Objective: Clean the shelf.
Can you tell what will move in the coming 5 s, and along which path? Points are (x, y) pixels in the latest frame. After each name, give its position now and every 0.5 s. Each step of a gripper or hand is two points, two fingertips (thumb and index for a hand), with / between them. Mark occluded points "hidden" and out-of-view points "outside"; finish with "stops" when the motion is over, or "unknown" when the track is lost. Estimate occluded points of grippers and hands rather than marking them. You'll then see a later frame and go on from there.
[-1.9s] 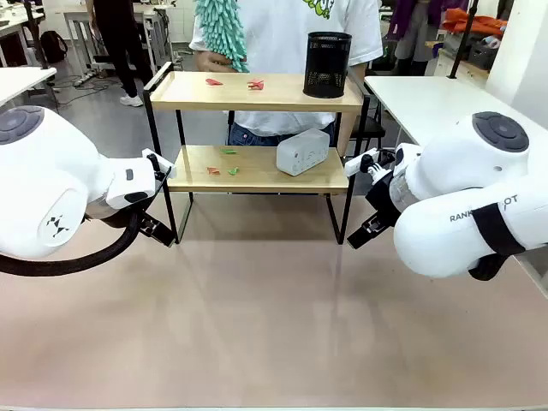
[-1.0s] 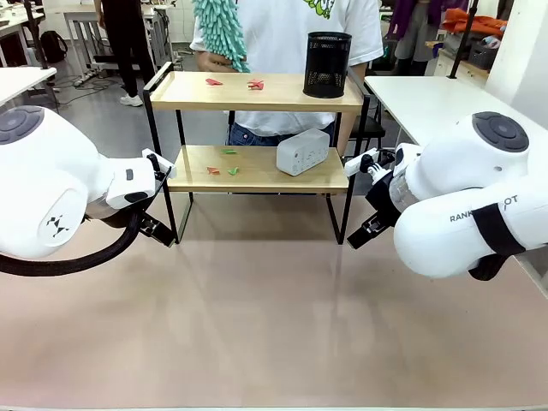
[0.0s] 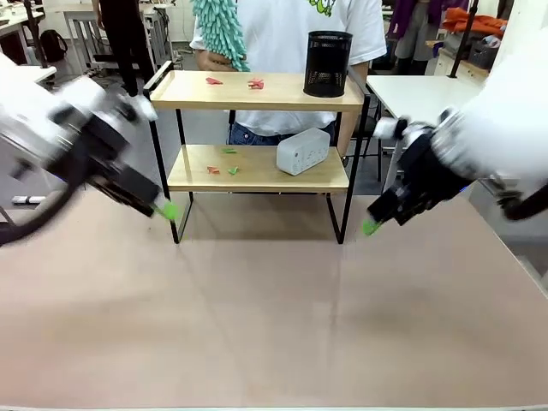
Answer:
turquoise microfiber duster: (216, 21) (204, 18) (180, 32) (139, 71) (98, 109) (97, 106) (96, 103) (95, 101) (94, 101) (94, 101) (90, 97)
hand on the left: (245, 57)/(230, 61) (233, 53)/(217, 59) (210, 58)/(199, 68) (173, 74)/(172, 93) (135, 91)/(146, 118) (134, 88)/(144, 117) (133, 86)/(142, 117) (131, 84)/(141, 117) (130, 85)/(141, 118) stops
robot's left gripper: (177, 221)/(158, 216) outside outside outside outside outside outside (16, 82)/(26, 132) (11, 82)/(28, 138) (13, 51)/(36, 110) (45, 64)/(60, 119)
robot's right gripper: (401, 225)/(368, 231) (536, 185)/(540, 146) outside outside stops

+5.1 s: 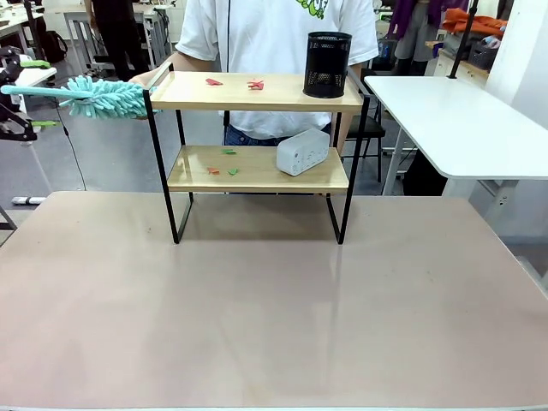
turquoise microfiber duster: (89, 97) (88, 97) (88, 97) (87, 96) (86, 98) (70, 74) (55, 64) (47, 110) (47, 155) (47, 182) (47, 182)
robot's left gripper: (50, 69)/(62, 123) (59, 72)/(68, 125) (73, 98)/(73, 100) (72, 93)/(73, 98) (73, 93)/(74, 100) (71, 91)/(72, 98) outside outside outside outside outside

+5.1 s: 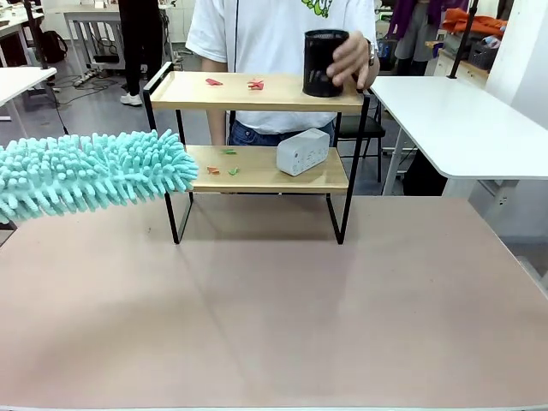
turquoise microfiber duster: (47, 182) (47, 182) (47, 179) (50, 157) (64, 106) (79, 54) (98, 20) (140, 56) (154, 77) (171, 88) (163, 116)
black mesh pen holder: (325, 63) (285, 3) (263, 2) (263, 2) (272, 1) (281, 0) (289, 0) stops
red paper scrap: (214, 82) (214, 82) (214, 82) (214, 82) (214, 82) (214, 82) (214, 82) (214, 82) (230, 86) (265, 104) (287, 291)
red paper scrap: (256, 86) (256, 86) (256, 86) (256, 86) (256, 86) (256, 86) (256, 86) (256, 86) (256, 86) (283, 97) (304, 244)
peach paper scrap: (255, 82) (255, 82) (255, 82) (255, 82) (255, 82) (255, 82) (255, 82) (255, 82) (255, 82) hidden (283, 84)
hand on the right: (315, 46)/(333, 56) (274, 0)/(282, 1) (255, 0)/(258, 3) (255, 0)/(258, 2) (265, 0)/(269, 2) (275, 0)/(280, 1) (284, 0)/(291, 0) stops
robot's left gripper: outside outside outside outside (2, 54)/(2, 61) (6, 54)/(6, 61) (86, 39)/(83, 44) (124, 79)/(119, 82) (134, 99)/(129, 102) (138, 112)/(135, 114) (98, 130)/(99, 132)

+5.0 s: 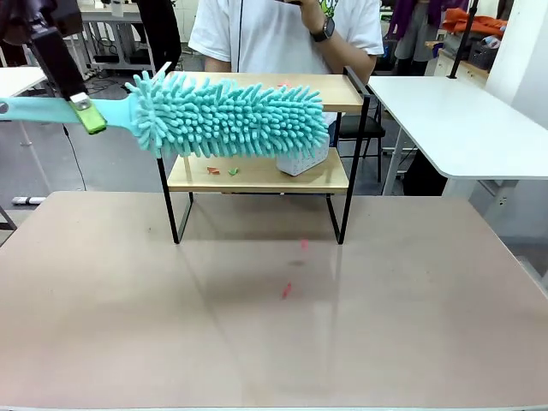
turquoise microfiber duster: (163, 116) (146, 86) (64, 39) (20, 55) (13, 66) (75, 56) (137, 47) (189, 53) (198, 70) (200, 74) (191, 91)
red paper scrap: (304, 244) (306, 261) stops
robot's left gripper: (98, 130)/(99, 132) (79, 105)/(81, 108) outside outside outside outside (107, 34)/(105, 41) (174, 69)/(170, 73) (180, 86)/(176, 90) (187, 87)/(183, 92) (155, 98)/(154, 104)

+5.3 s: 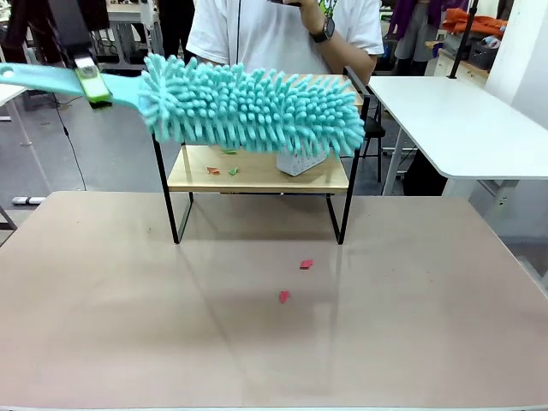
turquoise microfiber duster: (185, 101) (190, 110) (98, 80) (7, 51) (13, 151) (19, 158) (19, 158) (20, 159) (20, 159) (18, 155) (12, 101)
black mesh pen holder: (286, 0) (286, 0) (290, 1) (295, 2) (318, 53) (317, 63) stops
white power socket block: (303, 152) (303, 152) (303, 152) (303, 152) (303, 152) (303, 152) (303, 152) hidden hidden (253, 3) (255, 3)
hand on the right: (279, 0)/(286, 0) (279, 0)/(286, 0) (282, 0)/(292, 0) (284, 0)/(298, 0) (294, 40)/(338, 39) (302, 21)/(350, 15) (283, 113)/(299, 116) outside outside (245, 0)/(250, 2) (247, 0)/(252, 2)
robot's left gripper: (104, 100)/(106, 107) (111, 112)/(113, 118) (13, 89)/(17, 97) outside outside outside outside outside outside outside outside

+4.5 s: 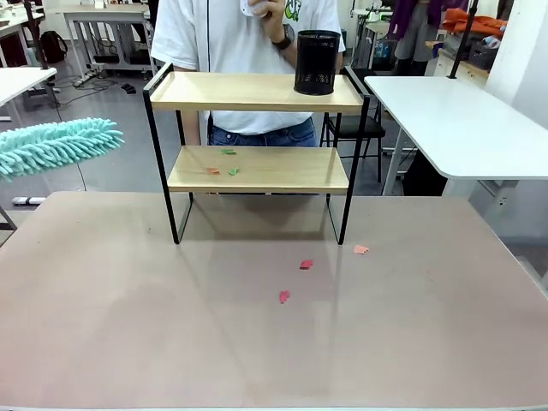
turquoise microfiber duster: (18, 155) (12, 101) (47, 183) (83, 199) (116, 199) (122, 192) (152, 165) (168, 166) (181, 167) (180, 168) (182, 174)
white power socket block: (253, 3) (255, 3) (270, 1) (290, 0) (286, 0) (272, 0) hidden hidden hidden hidden hidden
hand on the right: (245, 0)/(250, 2) (247, 0)/(252, 2) (265, 0)/(271, 2) (285, 0)/(292, 0) (283, 0)/(291, 0) (275, 0)/(284, 0) (290, 0)/(299, 0) (307, 0)/(316, 0) (319, 0)/(327, 0) (309, 0)/(318, 0) (305, 0)/(313, 0)
robot's left gripper: outside outside outside outside (44, 229)/(45, 236) (63, 229)/(63, 236) (131, 185)/(129, 190) (156, 189)/(153, 193) (171, 203)/(167, 206) (175, 204)/(170, 207) (178, 212)/(174, 215)

